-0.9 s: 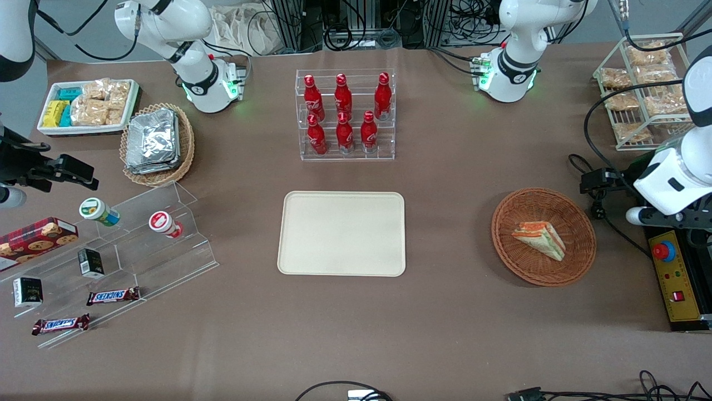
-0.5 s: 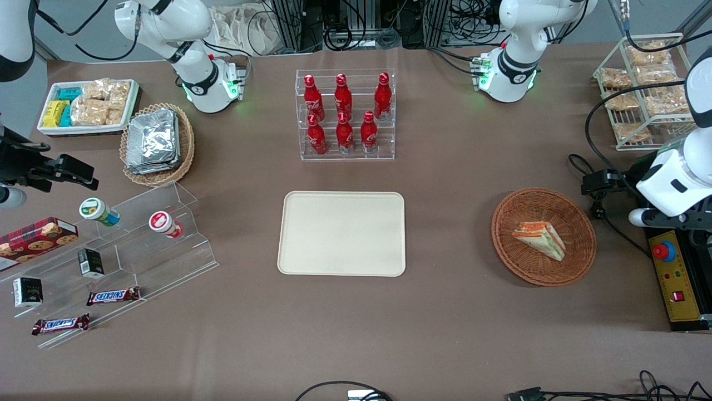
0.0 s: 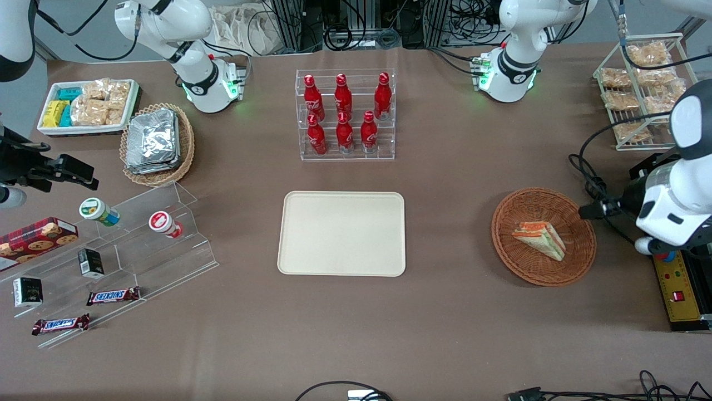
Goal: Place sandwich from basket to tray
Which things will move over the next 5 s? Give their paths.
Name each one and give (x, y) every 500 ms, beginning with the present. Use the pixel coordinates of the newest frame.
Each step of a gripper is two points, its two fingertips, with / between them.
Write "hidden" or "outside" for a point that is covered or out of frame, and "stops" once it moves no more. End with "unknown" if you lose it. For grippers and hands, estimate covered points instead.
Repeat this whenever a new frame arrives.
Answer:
wrapped triangular sandwich: (541, 239) (541, 239) (541, 239) (541, 239) (541, 239) (544, 241) (521, 249) hidden hidden hidden hidden
gripper: (583, 214)/(621, 204) (574, 245)/(596, 221) (556, 249)/(568, 221) (546, 252)/(557, 223) (535, 249)/(546, 223) (544, 243)/(549, 233) (532, 247)/(536, 242) (447, 239)/(453, 237) (392, 224)/(398, 223) (387, 220)/(394, 220) (380, 226)/(408, 224)

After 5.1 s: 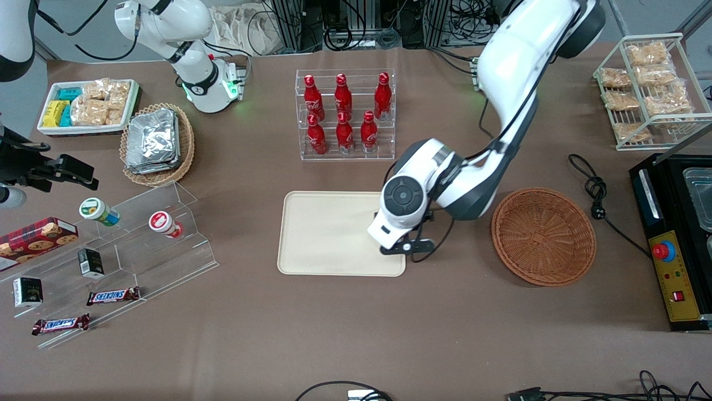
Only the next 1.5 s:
gripper: (390, 223)/(423, 220) (447, 202)/(484, 195) (501, 179)/(540, 173) (553, 187)/(594, 178)

